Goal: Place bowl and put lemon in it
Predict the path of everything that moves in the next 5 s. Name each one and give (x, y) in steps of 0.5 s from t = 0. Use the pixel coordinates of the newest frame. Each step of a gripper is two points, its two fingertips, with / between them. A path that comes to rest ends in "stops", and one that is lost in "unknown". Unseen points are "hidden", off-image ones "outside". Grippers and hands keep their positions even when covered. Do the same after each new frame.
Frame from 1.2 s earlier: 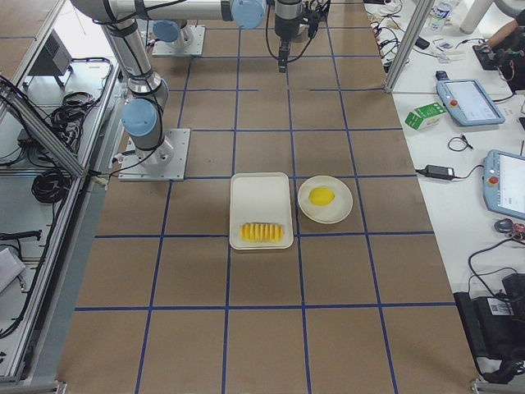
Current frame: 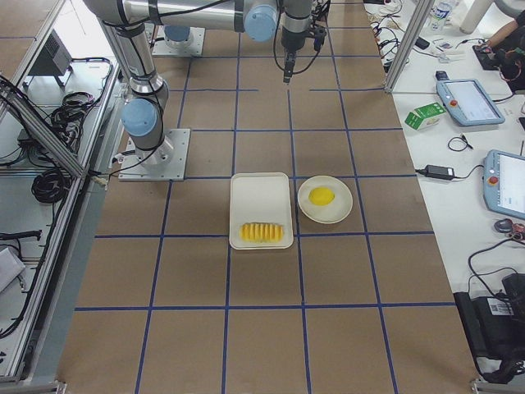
yellow lemon: (322, 196) (322, 196) (322, 196) (322, 196) (322, 196) (322, 196) (322, 196) (322, 196) (322, 196) (322, 193) (322, 178)
white bowl: hidden hidden (293, 24) (293, 24) (294, 24) (294, 23) (294, 18) (293, 39) (293, 61) (292, 78) (293, 80)
left gripper: (286, 83)/(286, 78) (304, 127)/(304, 122) (321, 172)/(321, 166) (325, 193)/(325, 186) (321, 205)/(321, 197) (318, 209)/(318, 202) (321, 201)/(321, 194) (323, 203)/(322, 195) (325, 204)/(324, 197) (326, 201)/(326, 194) (326, 185)/(326, 178)
right gripper: outside outside (292, 21)/(292, 17) (293, 23)/(293, 19) (293, 22)/(293, 19) (293, 19)/(293, 16) (293, 14)/(293, 12) (292, 35)/(292, 32) (292, 57)/(292, 53) (292, 72)/(292, 69) (296, 69)/(296, 65)

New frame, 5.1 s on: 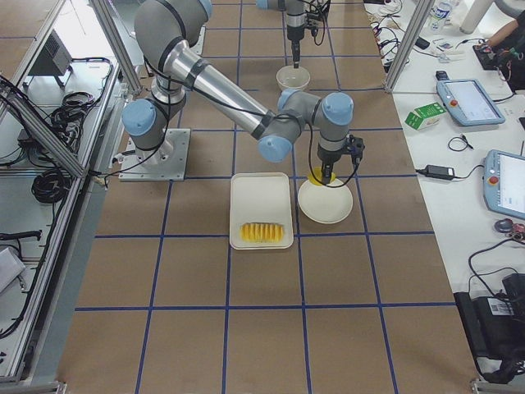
yellow lemon: (322, 176) (312, 142) (303, 108) (293, 74) (292, 75) (291, 76) (290, 80) stops
left gripper: (326, 183)/(326, 176) (316, 148)/(316, 142) (306, 113)/(306, 108) (296, 78)/(296, 74) (295, 79)/(295, 74) (294, 80)/(294, 75) (293, 84)/(293, 80) (294, 79)/(294, 74) (296, 74)/(296, 69) (296, 70)/(296, 65) (291, 71)/(291, 66)

